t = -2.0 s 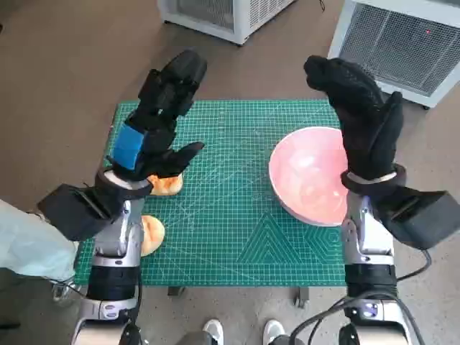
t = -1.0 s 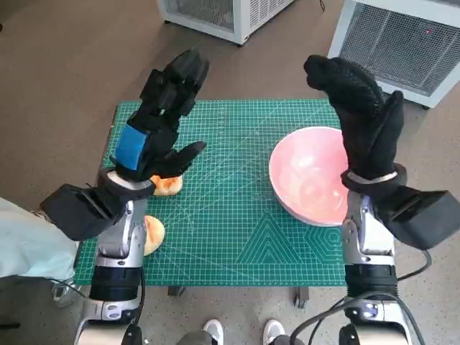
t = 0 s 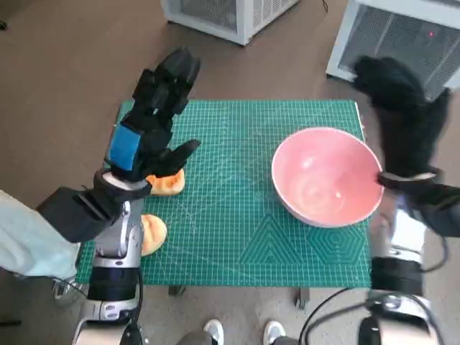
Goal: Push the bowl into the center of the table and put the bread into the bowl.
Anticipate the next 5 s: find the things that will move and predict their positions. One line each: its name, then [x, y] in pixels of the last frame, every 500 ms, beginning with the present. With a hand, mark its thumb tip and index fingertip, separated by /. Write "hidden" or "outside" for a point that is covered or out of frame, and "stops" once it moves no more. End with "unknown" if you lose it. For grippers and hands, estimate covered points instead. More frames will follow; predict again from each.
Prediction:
pink bowl: [324, 176] [324, 176] [324, 176] [324, 176] [310, 173] [292, 171] [276, 171] [260, 171] [254, 171] stops
hand on the left: [198, 142]/[196, 61] [195, 143]/[193, 62] [193, 144]/[190, 64] [190, 146]/[186, 67] [186, 150]/[181, 70] [181, 153]/[173, 73] [174, 155]/[163, 75] [167, 156]/[154, 77] [167, 156]/[152, 77] [173, 156]/[159, 76] [188, 146]/[178, 65]
hand on the right: [447, 91]/[360, 62] [456, 103]/[406, 77] [459, 121]/[425, 100] [441, 133]/[406, 122] [412, 132]/[377, 124] [391, 124]/[357, 117] [375, 118]/[340, 111] [359, 111]/[324, 105] [352, 105]/[317, 101] [355, 88]/[317, 84] [363, 62]/[310, 49]

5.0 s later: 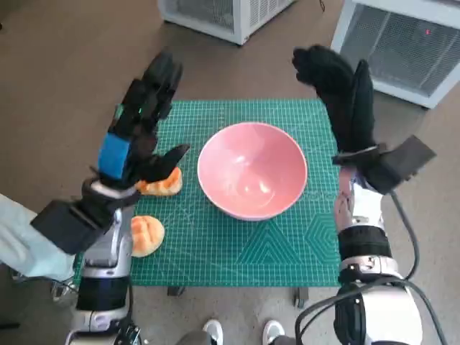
oblong ridged bread: [156, 178] [156, 178] [156, 178] [156, 178] [156, 178] [156, 178] [156, 178] [156, 176] [155, 170] [155, 157] [186, 124]
hand on the left: [188, 146]/[178, 65] [207, 138]/[203, 50] [215, 146]/[218, 52] [172, 158]/[176, 78] [129, 170]/[134, 105] [138, 179]/[148, 125] [148, 187]/[162, 144] [153, 191]/[170, 154] [153, 186]/[171, 148] [152, 175]/[171, 137] [181, 144]/[203, 98]
hand on the right: [363, 62]/[310, 49] [378, 75]/[297, 52] [387, 83]/[299, 56] [385, 82]/[298, 56] [384, 80]/[298, 56] [381, 82]/[296, 57] [378, 83]/[295, 59] [378, 84]/[295, 60] [380, 84]/[297, 60] [382, 85]/[299, 60] [385, 85]/[300, 59]

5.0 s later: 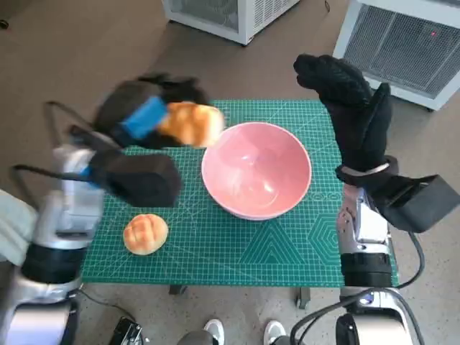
oblong ridged bread: [186, 124] [241, 144] [247, 162] [257, 163] [248, 179] [247, 185] stops
round bread bun: [142, 236] [142, 236] [142, 236] [142, 236] [142, 236] [142, 236] [142, 236] [142, 236] [142, 236] [142, 216] [141, 182]
hand on the left: [181, 144]/[203, 98] [227, 160]/[261, 122] [233, 173]/[268, 144] [234, 179]/[275, 135] [203, 187]/[239, 112] [141, 212]/[175, 133] [118, 230]/[151, 158] [124, 240]/[158, 180] [130, 251]/[165, 201] [132, 236]/[166, 191] [131, 205]/[163, 159]
hand on the right: [385, 85]/[300, 59] [388, 88]/[304, 62] [396, 92]/[309, 64] [400, 95]/[313, 66] [398, 96]/[312, 67] [393, 96]/[308, 69] [388, 95]/[303, 69] [383, 93]/[300, 69] [378, 92]/[296, 69] stops

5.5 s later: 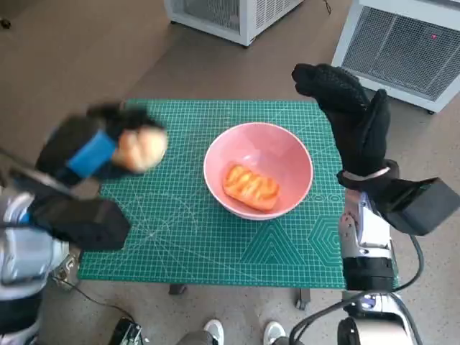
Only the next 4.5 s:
round bread bun: [139, 148] [207, 118] [253, 141] [257, 159] [262, 157] [257, 158] [253, 159] stops
hand on the left: [129, 174]/[160, 127] [202, 142]/[232, 95] [243, 161]/[279, 126] [242, 174]/[283, 144] [239, 171]/[280, 125] [221, 151]/[233, 85] [203, 131]/[185, 45] [194, 128]/[174, 46] [194, 130]/[178, 48] [195, 132]/[180, 49]
hand on the right: [382, 91]/[298, 68] [383, 92]/[300, 69] [390, 95]/[307, 70] [401, 97]/[315, 70] [404, 96]/[318, 69] [397, 90]/[313, 62] [390, 84]/[307, 55] [386, 79]/[305, 50] [388, 73]/[305, 45] [390, 70]/[306, 43]

